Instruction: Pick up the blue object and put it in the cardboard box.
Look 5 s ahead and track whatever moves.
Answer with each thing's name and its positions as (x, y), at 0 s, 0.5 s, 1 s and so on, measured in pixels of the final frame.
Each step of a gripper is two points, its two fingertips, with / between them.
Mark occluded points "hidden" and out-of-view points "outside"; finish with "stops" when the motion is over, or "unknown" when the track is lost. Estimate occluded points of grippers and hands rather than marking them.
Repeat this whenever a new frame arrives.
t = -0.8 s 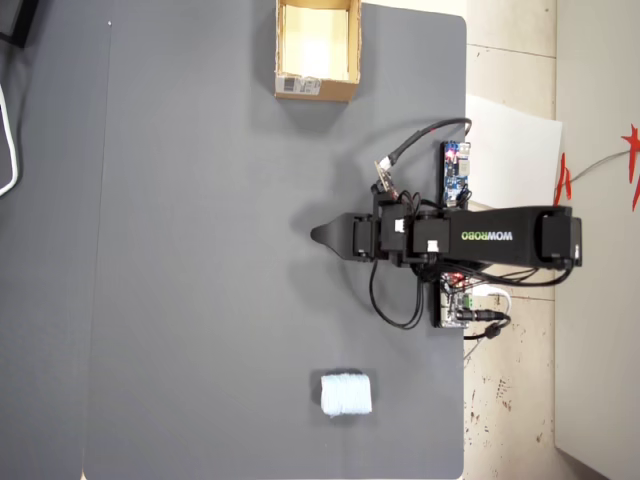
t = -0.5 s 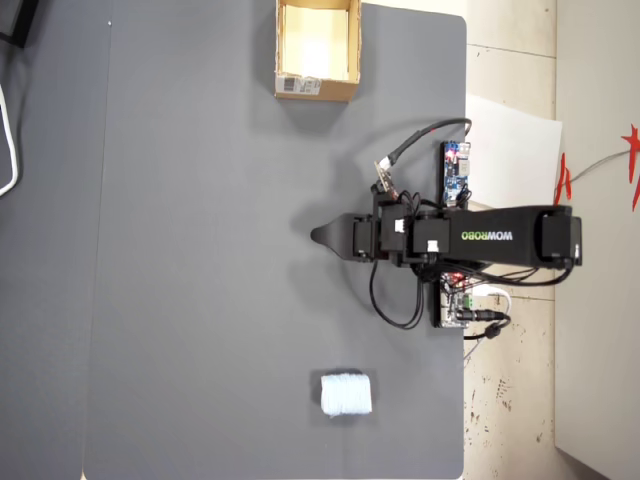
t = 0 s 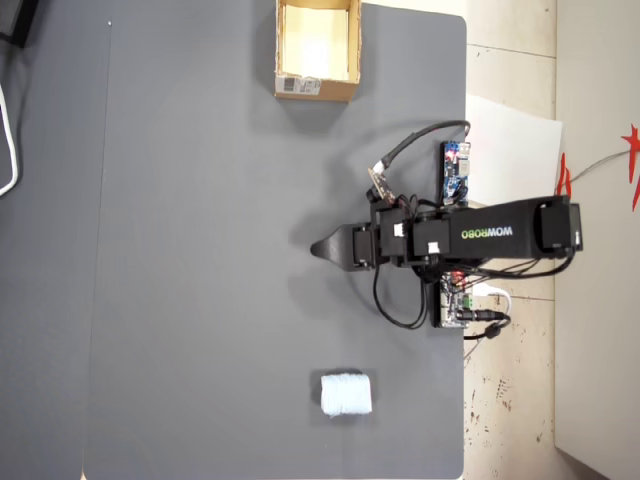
light blue yarn spool: (346, 394) (346, 394) (346, 394) (346, 394) (346, 394) (346, 394) (347, 400) (345, 395) (335, 379) (309, 292) (297, 187)
black robot gripper: (311, 249)/(314, 249) (313, 271)/(316, 270) (322, 303)/(330, 292) (335, 335)/(345, 314) (356, 364)/(363, 336) (353, 399)/(359, 365) (352, 425)/(356, 382) (348, 420)/(354, 382) (335, 401)/(343, 373) (304, 306)/(315, 295) (288, 190)/(300, 193)

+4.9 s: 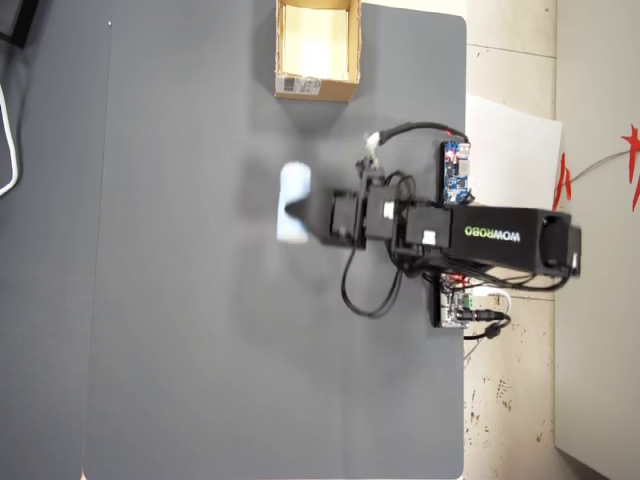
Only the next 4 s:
light blue yarn spool: (294, 203) (309, 123) (325, 44) (320, 28) (309, 27) stops
black robot gripper: (285, 208)/(298, 208) (301, 118)/(310, 133) (318, 29)/(323, 57) (304, 45)/(309, 68) (283, 87)/(289, 100) (291, 180)/(294, 184) (305, 223)/(308, 224) (310, 231)/(313, 232) (310, 231)/(313, 232)

